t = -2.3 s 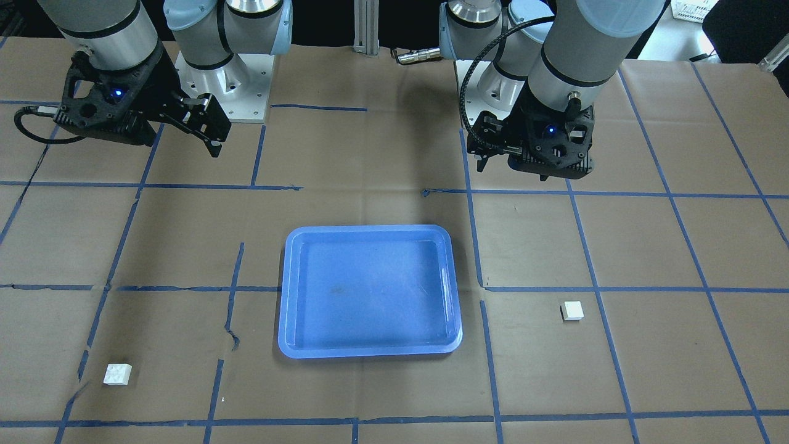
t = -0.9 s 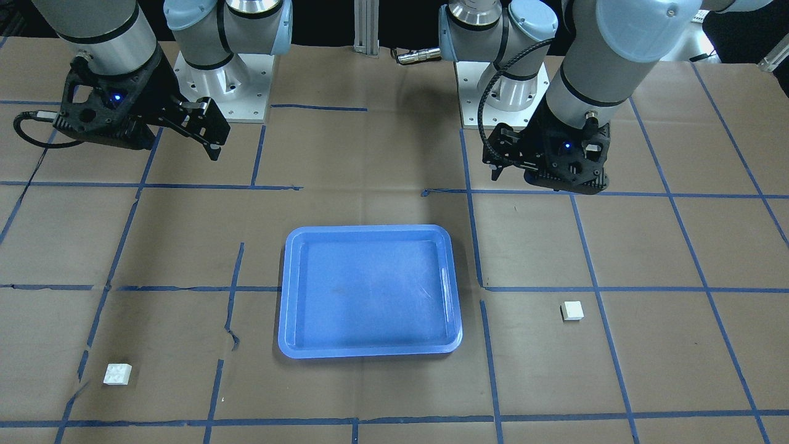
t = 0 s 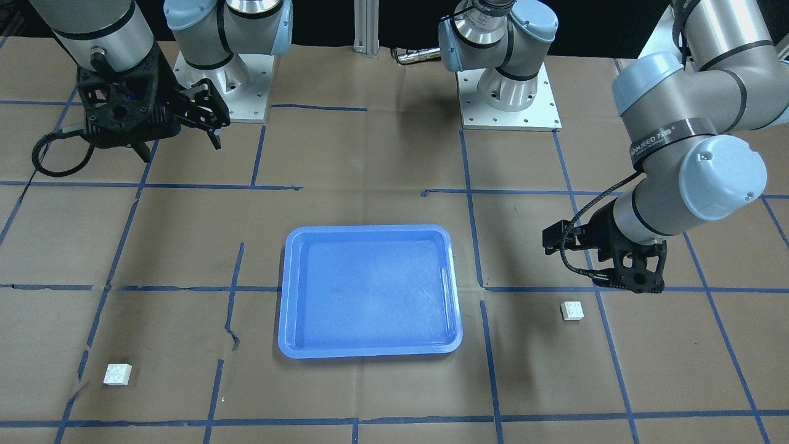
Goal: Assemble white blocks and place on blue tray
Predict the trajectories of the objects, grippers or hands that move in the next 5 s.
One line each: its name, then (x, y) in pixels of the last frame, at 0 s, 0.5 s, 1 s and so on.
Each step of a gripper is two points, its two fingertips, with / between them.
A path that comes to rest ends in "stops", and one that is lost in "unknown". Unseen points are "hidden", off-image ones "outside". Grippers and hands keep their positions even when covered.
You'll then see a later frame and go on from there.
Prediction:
white block: (572, 311) (572, 311) (572, 311) (572, 311) (572, 311) (572, 311) (572, 311) (580, 304) (590, 295) hidden hidden
robot's left gripper: (595, 257)/(547, 250) (604, 294)/(559, 288) (601, 313)/(558, 306) (600, 321)/(557, 314) (595, 322)/(555, 315) (585, 321)/(561, 318) (581, 321)/(566, 318) (589, 321)/(572, 316) (598, 326)/(584, 313) (589, 337)/(583, 319) (534, 340)/(533, 322)
robot's right gripper: (217, 146)/(152, 158) (204, 140)/(148, 175) (174, 174)/(139, 223) (103, 223)/(70, 280) (44, 281)/(12, 345) (38, 307)/(18, 368) (71, 308)/(60, 364) (102, 330)/(89, 383) (118, 347)/(105, 399) (124, 346)/(112, 396) (125, 351)/(115, 393)

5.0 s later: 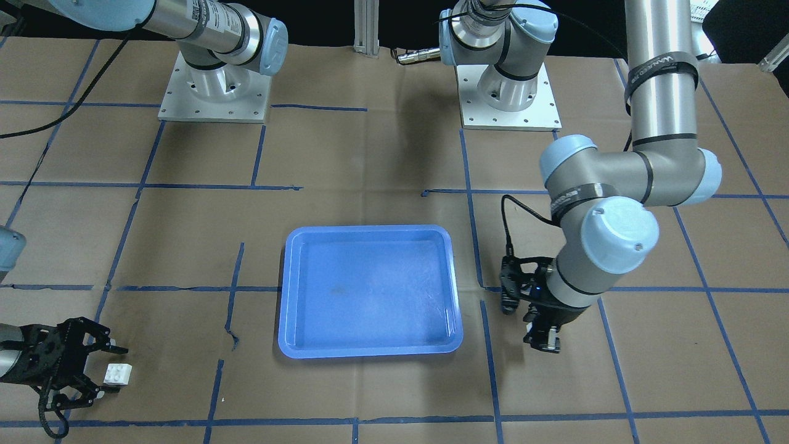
white block: hidden hidden (415, 298) (409, 286) (400, 273) (392, 270) (387, 275) (382, 280) stops
white block: (117, 374) (111, 376) (105, 379) (97, 369) (110, 335) (144, 293) (183, 282) (221, 271) (230, 270) (250, 270) (270, 269)
robot's left gripper: (528, 340)/(527, 322) (456, 332)/(458, 314) (416, 316)/(419, 299) (392, 288)/(395, 272) (387, 276)/(389, 260) (379, 276)/(381, 261) (374, 280)/(376, 265) (369, 288)/(371, 272) (368, 296)/(373, 259) (381, 280)/(383, 238) (431, 223)/(422, 179)
robot's right gripper: (125, 352)/(115, 392) (122, 366)/(117, 387) (115, 370)/(109, 391) (99, 364)/(92, 385) (107, 322)/(101, 344) (165, 271)/(162, 291) (211, 262)/(208, 280) (230, 263)/(227, 281) (234, 263)/(231, 281) (234, 263)/(231, 281) (249, 265)/(245, 282)

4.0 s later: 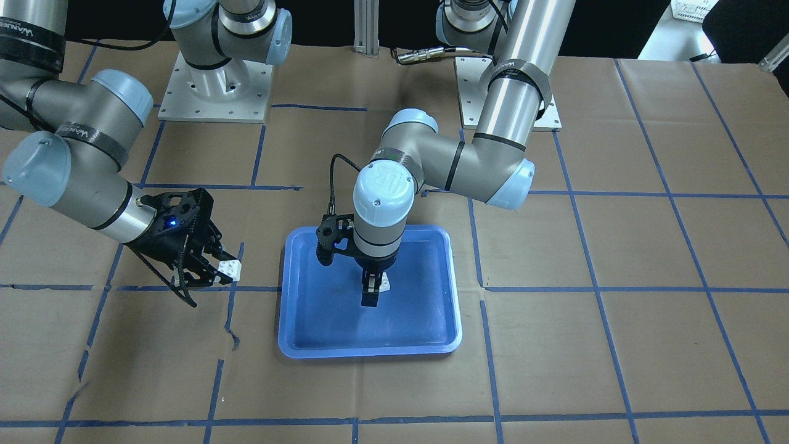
white block: (229, 270) (249, 270) (270, 269) (290, 269) (321, 274) (344, 277) (352, 281) (359, 285) (362, 283) stops
robot's left gripper: (368, 296)/(373, 260) (381, 280)/(382, 239) (430, 224)/(421, 180) (494, 173)/(459, 136) (536, 151)/(480, 138) (539, 142)/(483, 143) (544, 144)/(486, 139) (549, 140)/(489, 135) (548, 132)/(488, 132) stops
robot's right gripper: (234, 263)/(231, 281) (234, 263)/(231, 281) (249, 265)/(245, 282) (292, 263)/(288, 280) (329, 269)/(327, 286) (349, 271)/(347, 287) (357, 279)/(356, 295) (362, 278)/(361, 293) (365, 276)/(363, 291) stops

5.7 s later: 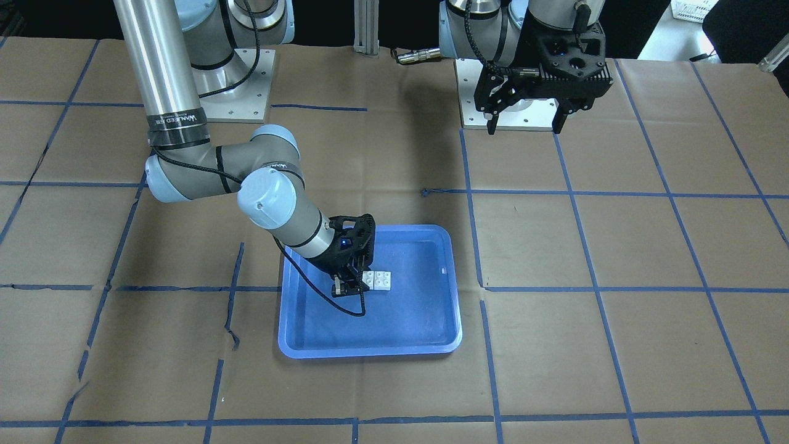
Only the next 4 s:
robot's right gripper: (368, 273)/(367, 288) (368, 273)/(367, 288) (369, 272)/(367, 289) (369, 269)/(367, 292) (365, 260)/(361, 300) (346, 252)/(336, 295) (317, 235)/(285, 278) (272, 214)/(215, 237) (239, 167)/(177, 170)

